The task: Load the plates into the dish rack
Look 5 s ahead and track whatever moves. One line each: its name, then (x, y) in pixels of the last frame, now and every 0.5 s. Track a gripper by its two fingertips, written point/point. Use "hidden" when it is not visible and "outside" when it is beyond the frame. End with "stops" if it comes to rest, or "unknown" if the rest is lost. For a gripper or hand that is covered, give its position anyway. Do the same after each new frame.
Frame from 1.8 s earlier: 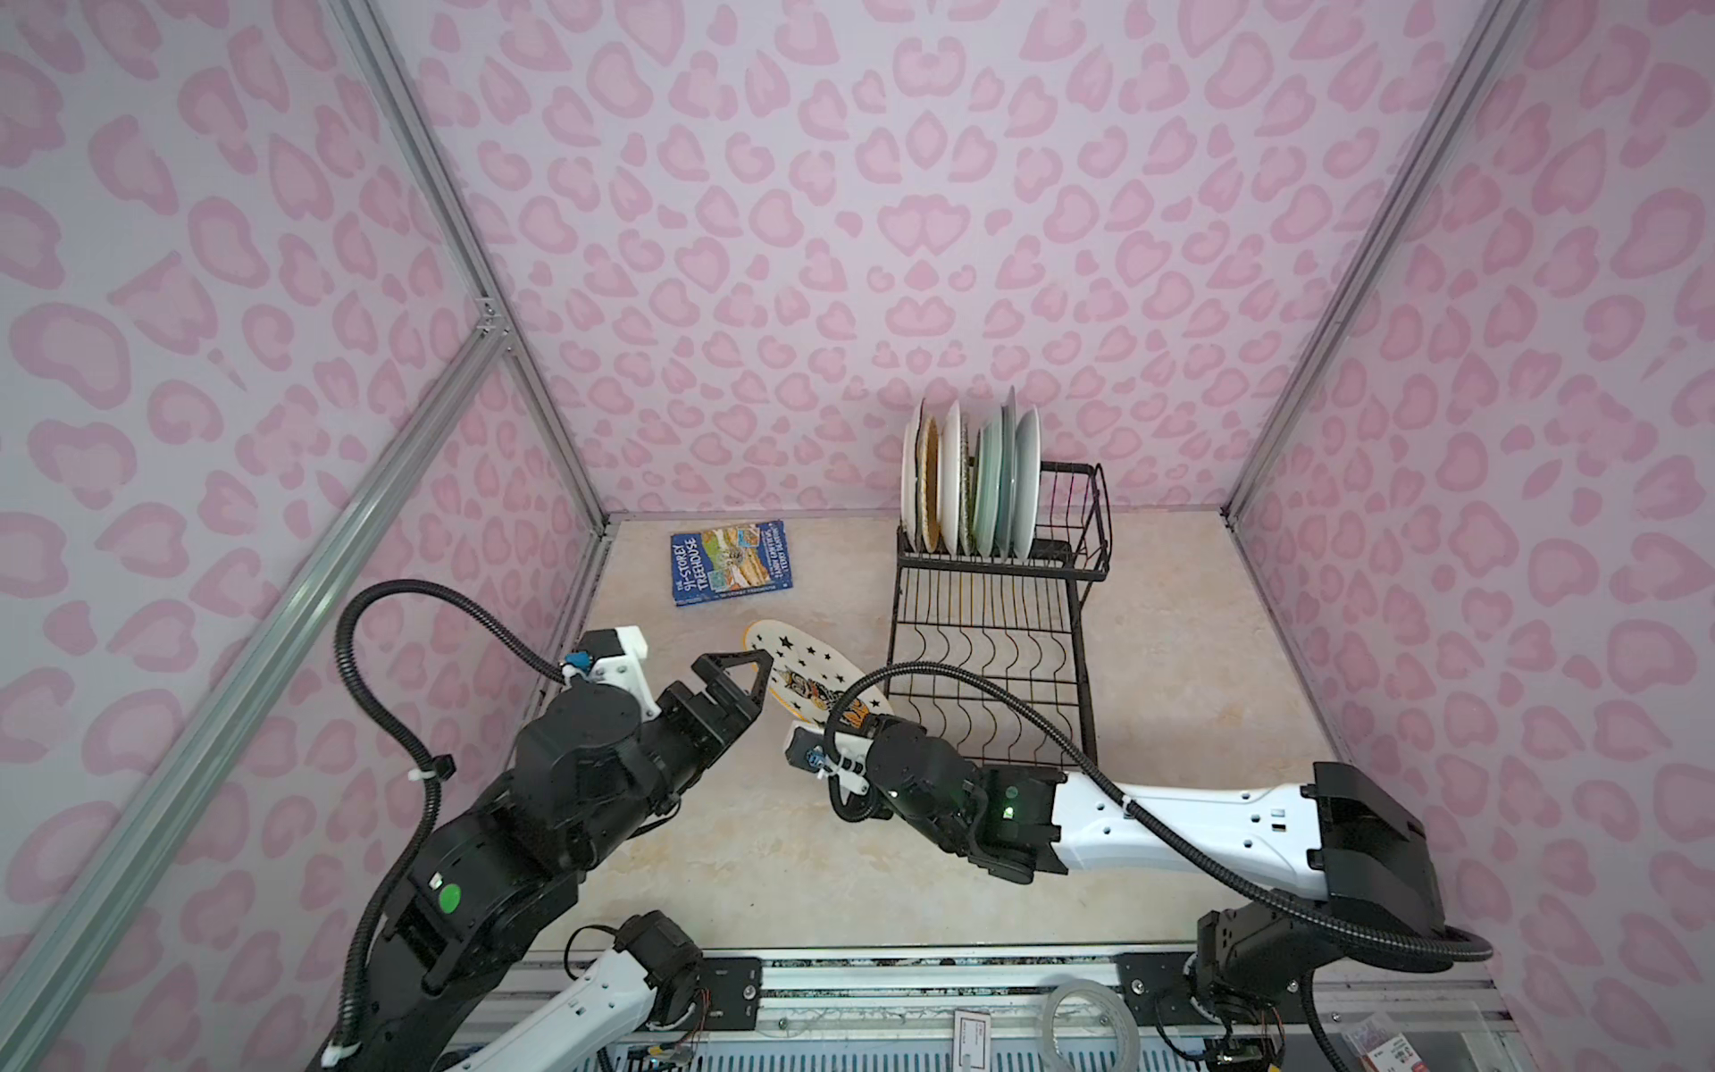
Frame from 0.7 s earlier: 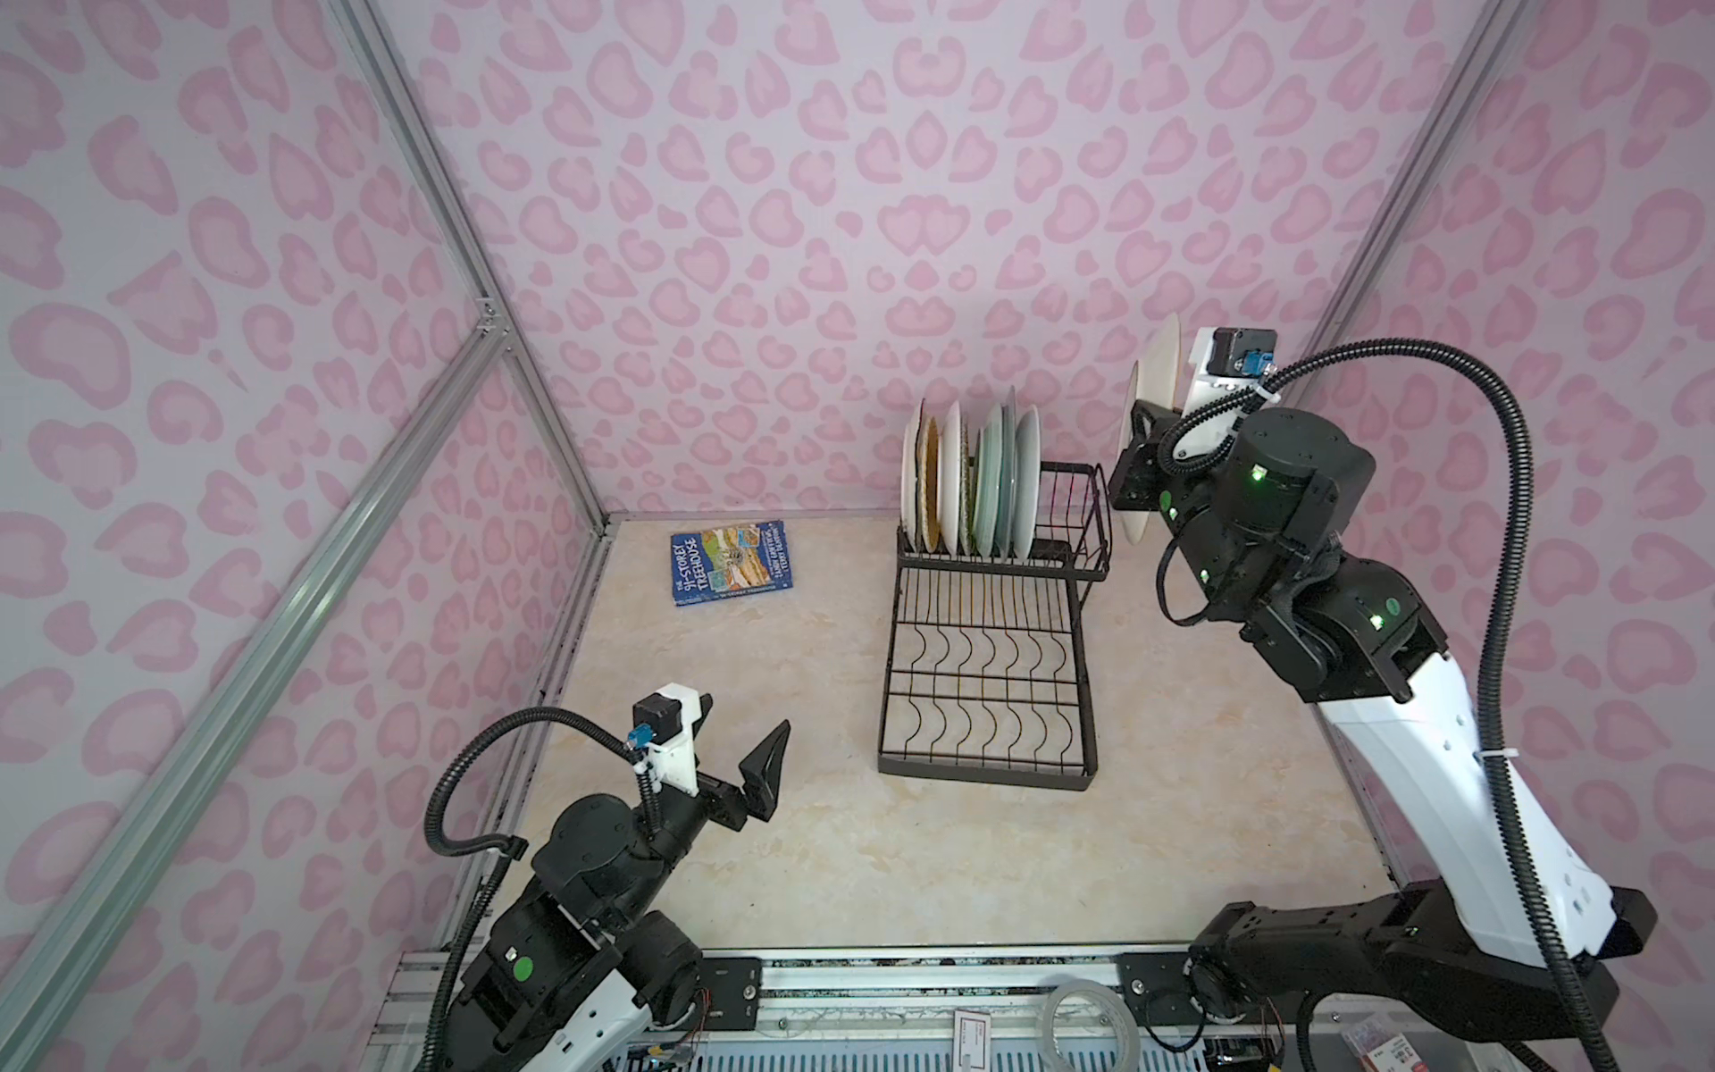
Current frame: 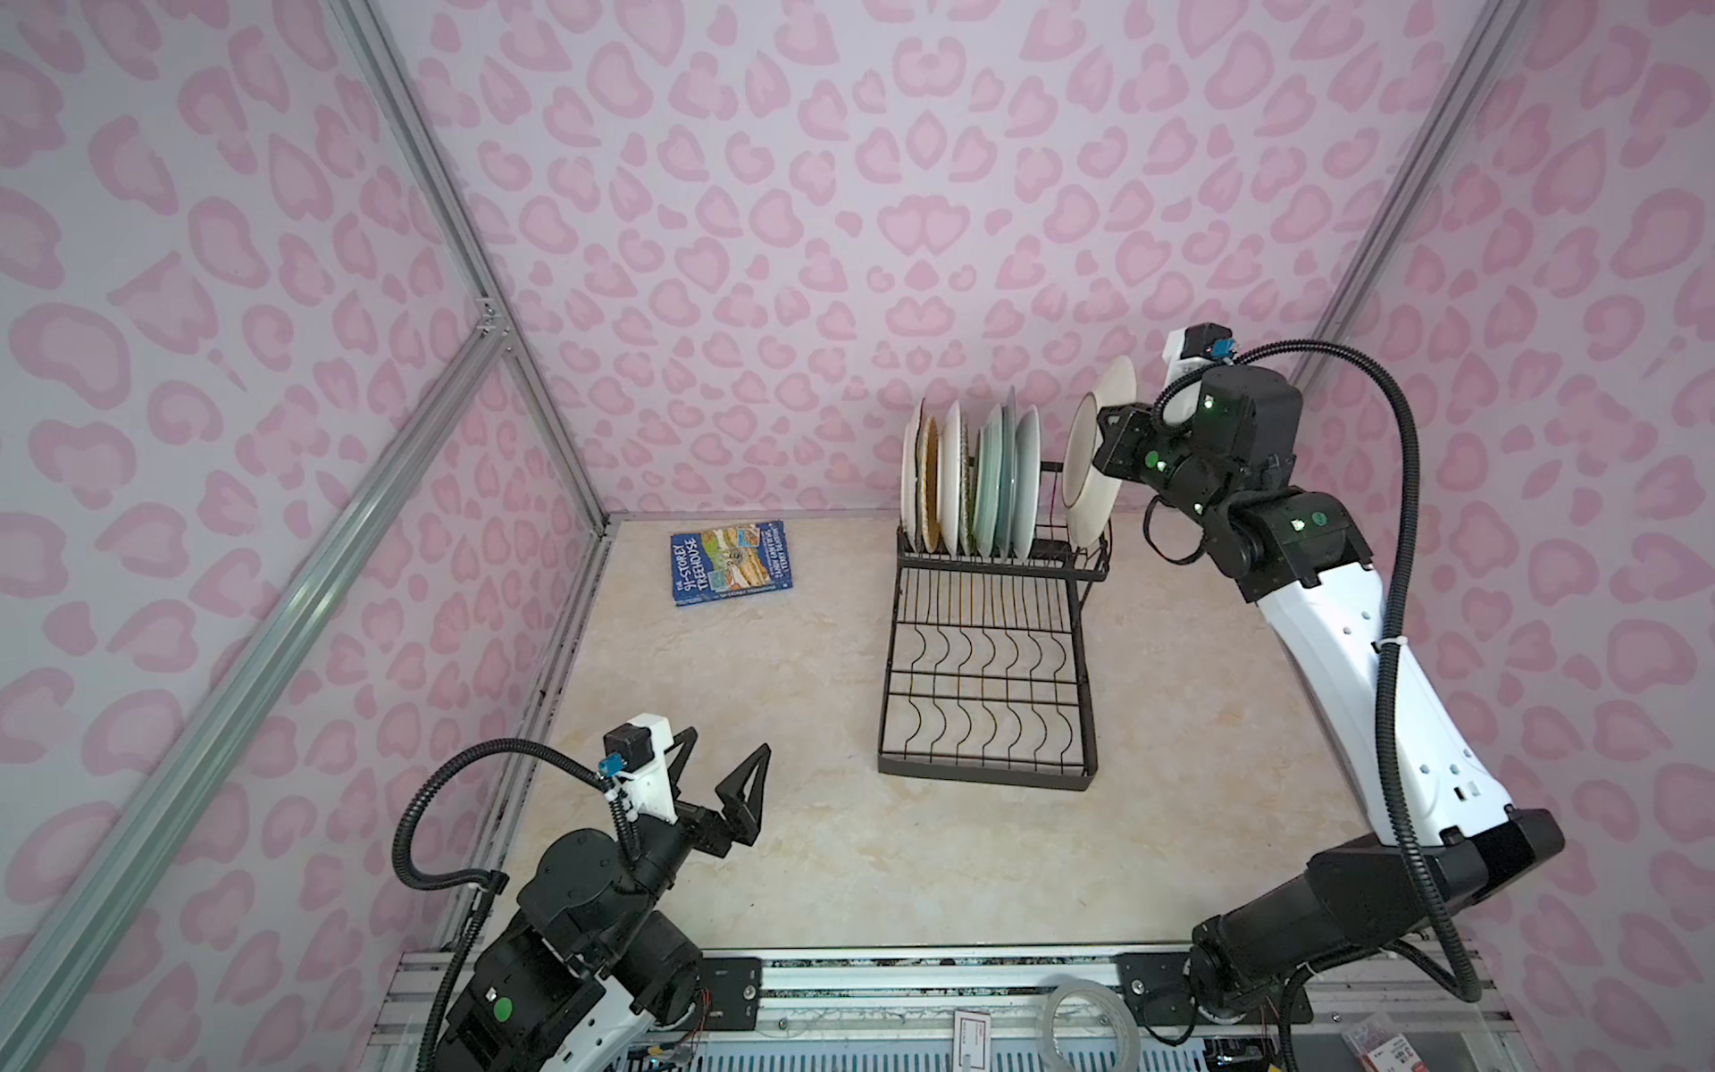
cream patterned plate: (1099, 453) (1071, 462) (1063, 467) (1057, 473) (1052, 478) stops
robot's left gripper: (699, 730)/(768, 747) (704, 732)/(774, 749) (706, 732)/(776, 750) (705, 732)/(775, 750) (705, 732)/(775, 750) (704, 732)/(774, 750) (715, 734)/(783, 742) (810, 723)/(875, 720) (863, 702)/(911, 701) (875, 700)/(906, 700) (883, 711)/(886, 711)
robot's right gripper: (1101, 412)/(1107, 413) (1072, 418)/(1077, 419) (1071, 422)/(1076, 424) (1061, 436)/(1066, 437) (1050, 436)/(1058, 437) (1046, 416)/(1060, 420) (1101, 425)/(1146, 435) (1098, 647)/(1147, 660) (1074, 700)/(1113, 712) (1077, 713)/(1098, 718) (1084, 718)/(1087, 719)

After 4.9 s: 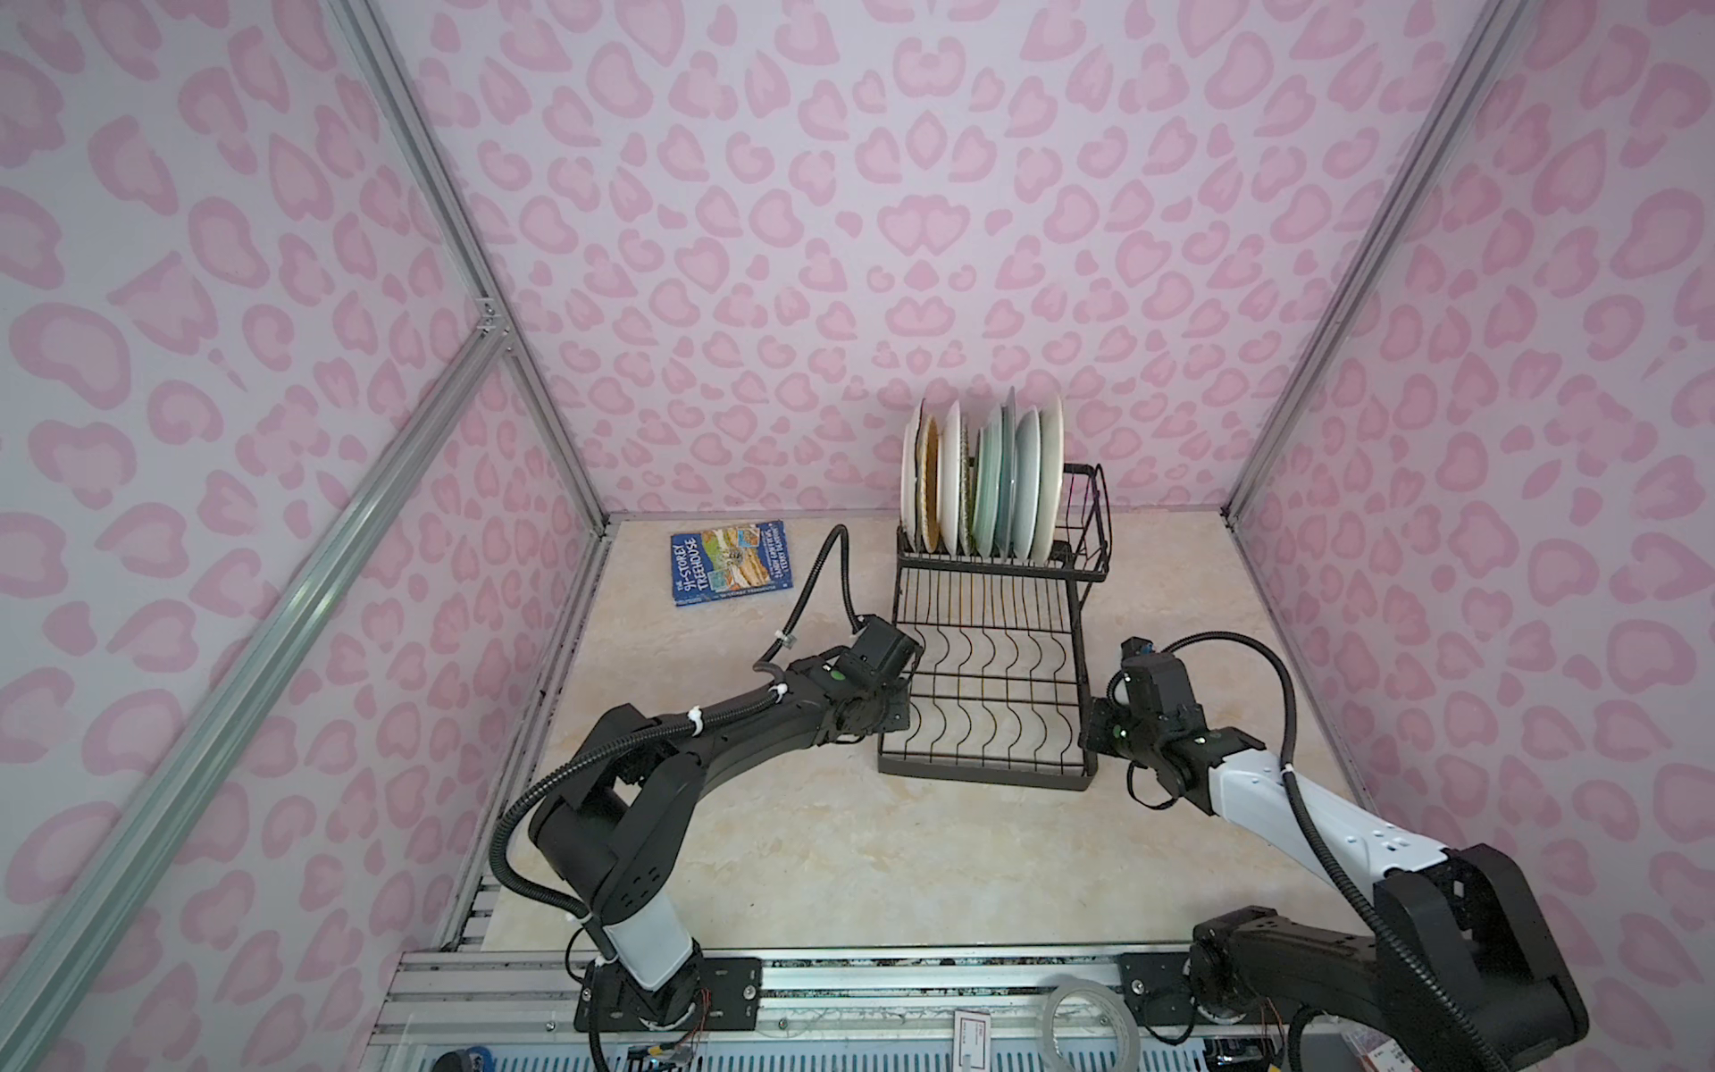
cream patterned plate: (1048, 482) (1034, 485) (970, 504) stops
black wire dish rack: (991, 624) (978, 630) (935, 649) stops
robot's left gripper: (879, 709)/(891, 708) (871, 719)/(875, 719) (829, 755)/(833, 754) (808, 728)/(845, 720) (705, 692)/(782, 670) (593, 734)/(664, 691) (607, 725)/(676, 694) (632, 683)/(701, 663) (631, 661)/(699, 643) stops
robot's right gripper: (1083, 718)/(1087, 719) (1072, 719)/(1075, 719) (1037, 734)/(1039, 734) (1034, 697)/(1067, 703) (1120, 638)/(1187, 658) (1157, 673)/(1220, 700) (1169, 681)/(1240, 705) (1156, 668)/(1227, 684) (1135, 655)/(1207, 663) stops

